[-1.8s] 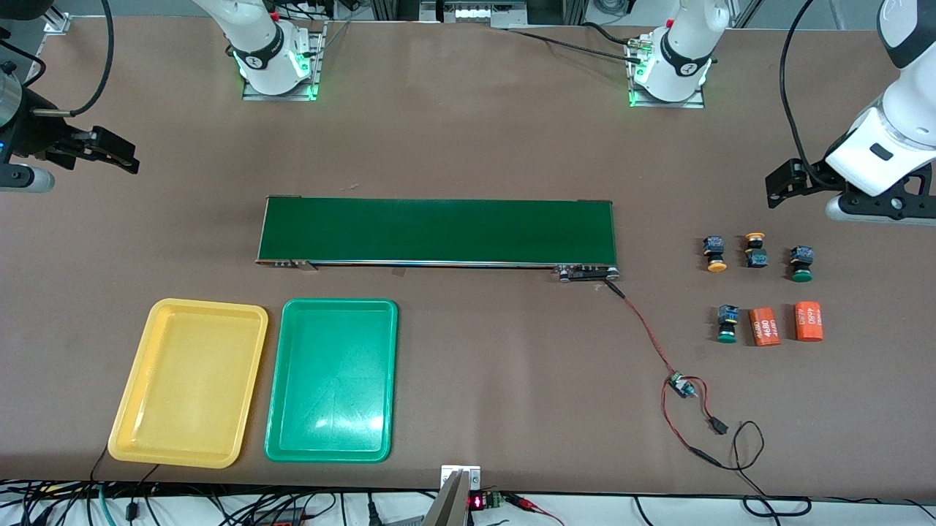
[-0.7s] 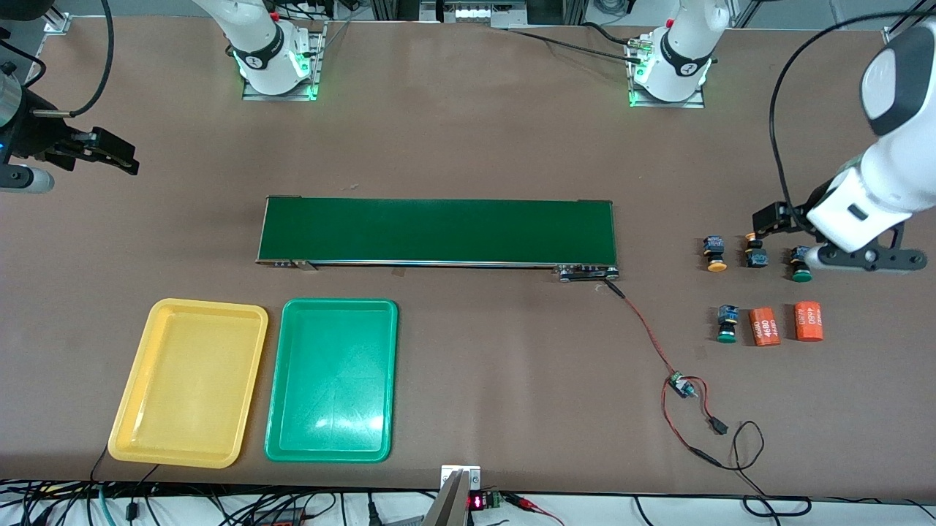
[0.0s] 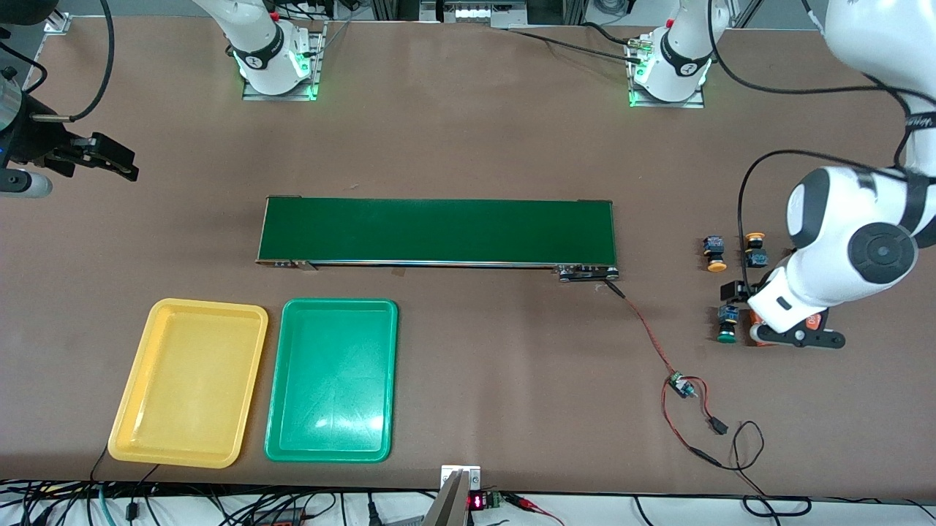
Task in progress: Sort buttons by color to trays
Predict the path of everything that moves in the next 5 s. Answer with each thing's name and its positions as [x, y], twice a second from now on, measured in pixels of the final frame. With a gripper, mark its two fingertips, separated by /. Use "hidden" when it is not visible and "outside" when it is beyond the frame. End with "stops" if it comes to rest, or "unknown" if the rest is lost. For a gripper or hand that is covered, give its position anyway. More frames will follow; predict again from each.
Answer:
green push button: [727, 323] [727, 323] [725, 321] [724, 319] [663, 278] hidden [585, 231] [584, 231] [577, 231] [568, 231] [559, 231]
robot's left gripper: [729, 301]/[778, 306] [716, 326]/[759, 331] [710, 325]/[739, 329] [715, 317]/[729, 319] [670, 282]/[685, 285] [597, 232]/[612, 233] [583, 233]/[600, 234] [596, 239]/[640, 241] [691, 287]/[736, 282] [732, 310]/[777, 307] [746, 325]/[789, 325]
robot's right gripper: [75, 173]/[133, 176] [80, 181]/[139, 184] [86, 181]/[144, 184] [87, 181]/[144, 184] [87, 181]/[145, 184] [87, 181]/[145, 184] [88, 181]/[145, 184] [100, 188]/[156, 191] [111, 185]/[167, 186] [115, 185]/[171, 186] [118, 186]/[174, 187]

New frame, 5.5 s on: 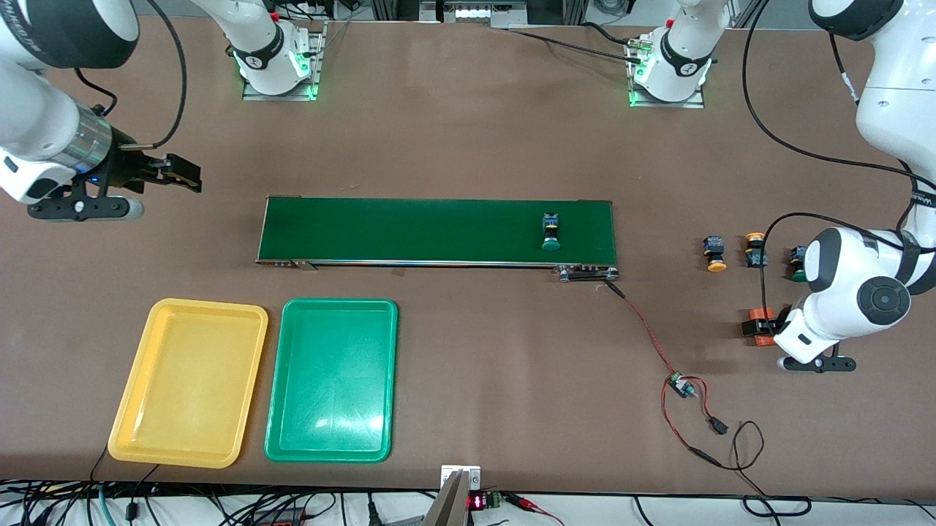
green push button: [550, 231] [542, 231] [534, 231] [524, 231] [515, 231] [506, 231] [497, 231] [488, 231] [478, 231] [468, 231] [460, 231]
orange cylinder: [763, 326] [762, 327] [732, 294] [693, 253] hidden [579, 235] [575, 232] [560, 220] [549, 219] [542, 223] [533, 224]
robot's left gripper: [748, 332]/[789, 331] [752, 332]/[773, 331] [733, 313]/[756, 315] [673, 253]/[695, 259] [614, 224]/[630, 240] [582, 221]/[588, 241] [577, 219]/[582, 251] [603, 216]/[617, 255] [659, 231]/[698, 254] [721, 246]/[767, 256] [711, 249]/[753, 254]
robot's right gripper: [144, 188]/[197, 188] [190, 185]/[236, 183] [261, 173]/[306, 174] [313, 181]/[357, 181] [320, 188]/[363, 188] [320, 189]/[364, 189] [320, 190]/[363, 190] [321, 189]/[364, 191] [328, 188]/[371, 190] [355, 187]/[397, 193] [371, 189]/[411, 196]

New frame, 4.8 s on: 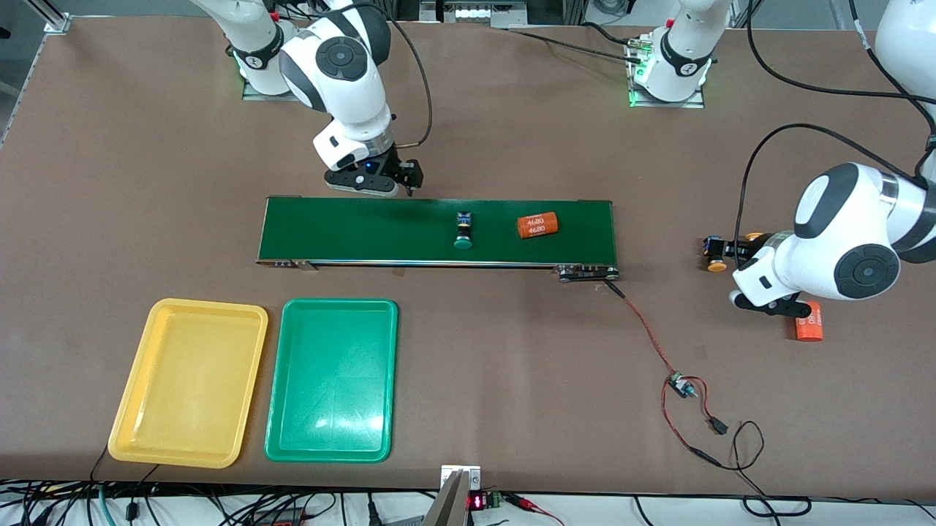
green push button: [464, 231] [455, 231] [445, 231] [435, 231] [427, 231] [418, 231] [408, 232] [395, 247] [349, 279] [320, 307] [318, 333]
orange cylinder: [537, 225] [528, 222] [518, 221] [510, 221] [501, 221] [491, 221] [482, 221] [473, 221] [466, 224] [456, 224] [447, 224]
yellow push button: [714, 253] [714, 253] [714, 253] [718, 254] [715, 257] hidden hidden hidden [555, 226] [546, 226] [537, 226]
robot's left gripper: [716, 246]/[760, 253] [704, 244]/[742, 247] [702, 244]/[727, 247] [712, 247]/[735, 250] [706, 251]/[722, 253] [658, 234]/[675, 236] [563, 208]/[580, 209] [554, 219]/[577, 219] [590, 238]/[634, 231] [685, 266]/[731, 258] [723, 271]/[768, 266]
robot's right gripper: [367, 187]/[408, 193] [373, 190]/[413, 197] [376, 201]/[416, 206] [391, 207]/[431, 211] [396, 212]/[435, 215] [396, 217]/[435, 220] [401, 228]/[423, 230] [391, 244]/[405, 244] [337, 276]/[354, 277] [302, 309]/[318, 307] [308, 341]/[323, 339]

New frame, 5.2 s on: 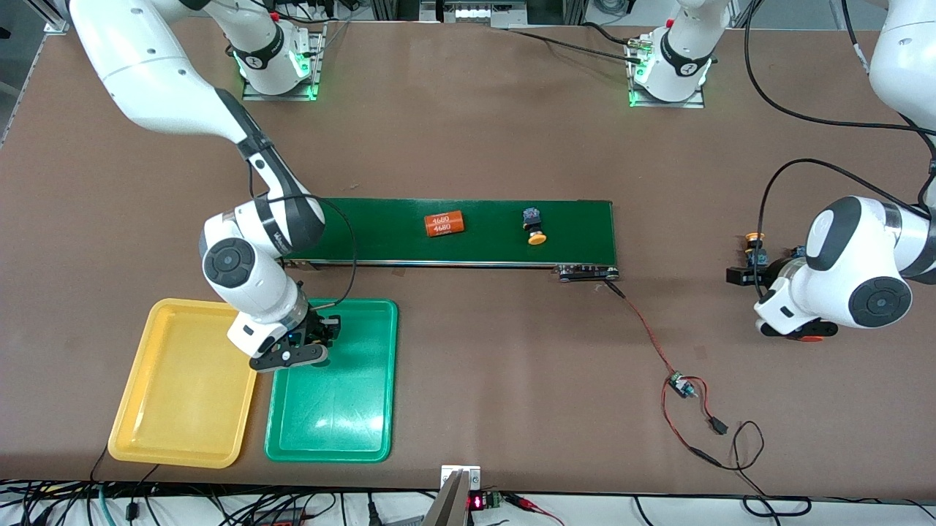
orange cylinder: [445, 224] [436, 224] [427, 224] [418, 224] [408, 224] [399, 224] [390, 224] [381, 224] [373, 224] [364, 224] [354, 222]
yellow push button: [534, 226] [525, 226] [517, 226] [508, 226] [499, 226] [490, 225] [480, 225] [471, 225] [462, 225] [453, 225] [443, 225]
yellow push button: [756, 250] [756, 250] [752, 252] [748, 254] [682, 242] [611, 228] [575, 223] [567, 226] [558, 228] [550, 228] [540, 228]
robot's left gripper: [733, 271]/[778, 270] [739, 253]/[779, 258] [737, 250]/[763, 255] [736, 257]/[754, 261] [648, 258]/[666, 263] [578, 233]/[595, 238] [565, 228]/[592, 234] [624, 256]/[664, 258] [743, 287]/[787, 293] [793, 314]/[841, 323] [797, 324]/[837, 330]
robot's right gripper: [312, 346]/[327, 343] [312, 350]/[326, 348] [305, 357]/[334, 352] [304, 350]/[342, 344] [285, 312]/[326, 307] [263, 261]/[310, 257] [310, 217]/[357, 217] [342, 213]/[386, 216] [371, 204]/[414, 209] [381, 211]/[423, 216] [387, 218]/[427, 222]

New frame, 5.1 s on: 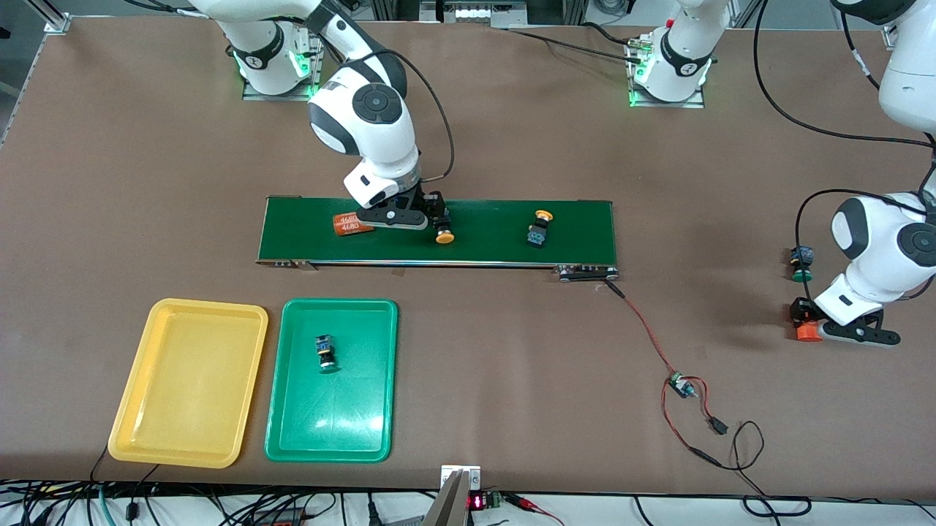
orange cylinder: [352, 222] [344, 222] [335, 222] [326, 222] [317, 222] hidden hidden [290, 221] [283, 221] [273, 222] [265, 230]
yellow push button: [442, 225] [434, 225] [426, 225] [421, 225] hidden hidden hidden [208, 292] [184, 312] [180, 328] [184, 331]
yellow push button: [538, 228] [529, 228] [521, 228] [511, 228] [502, 228] [493, 228] [484, 228] [475, 228] [467, 227] [459, 226] [450, 226]
orange cylinder: [809, 321] [797, 312] [769, 289] hidden [600, 237] [581, 228] [563, 223] [552, 222] [545, 222] [535, 222] [526, 222]
robot's left gripper: [797, 324]/[831, 329] [792, 326]/[815, 330] [756, 290]/[779, 297] [672, 252]/[690, 267] [616, 237]/[622, 259] [566, 215]/[567, 236] [582, 215]/[586, 254] [657, 248]/[676, 287] [741, 267]/[775, 295] [806, 257]/[845, 274] [788, 259]/[824, 263]
robot's right gripper: [389, 220]/[429, 223] [394, 226]/[433, 228] [396, 228]/[435, 229] [396, 230]/[432, 231] [400, 241]/[417, 241] [372, 256]/[391, 256] [287, 283]/[307, 281] [193, 297]/[214, 295] [175, 320]/[194, 317] [172, 338]/[190, 336] [173, 342]/[193, 340]

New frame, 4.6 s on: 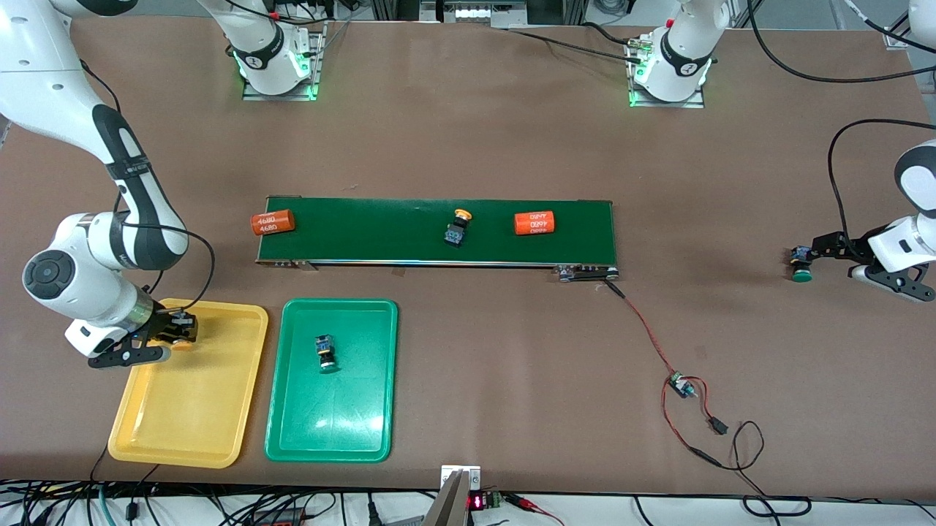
orange cylinder: [272, 222] [264, 231] [252, 246] [243, 255] hidden hidden [240, 251] stops
yellow push button: [458, 226] [449, 226] [440, 226] [432, 226] [422, 226] [414, 226] [406, 226] [398, 226] [388, 226] [380, 223] [374, 221]
orange cylinder: [534, 222] [525, 222] [516, 222] [508, 222] [498, 222] [491, 222] [482, 222] [474, 222] [466, 222] [456, 222] [449, 222]
green push button: [801, 263] [801, 263] [801, 263] [784, 266] [722, 260] [622, 235] [583, 228] [574, 230] [565, 231] [556, 231] [548, 231]
robot's left gripper: [808, 258]/[847, 273] [786, 259]/[821, 263] [783, 260]/[804, 262] [785, 264]/[801, 266] [707, 257]/[723, 256] [601, 223]/[618, 225] [570, 220]/[586, 222] [569, 227]/[603, 230] [638, 233]/[683, 235] [743, 229]/[797, 228] [769, 182]/[827, 180]
robot's right gripper: [173, 340]/[191, 338] [171, 343]/[194, 340] [163, 334]/[203, 331] [201, 295]/[244, 299] [253, 261]/[294, 271] [297, 235]/[336, 249] [325, 229]/[365, 243] [347, 222]/[384, 237] [347, 221]/[384, 236] [346, 222]/[386, 228] [338, 226]/[377, 230]

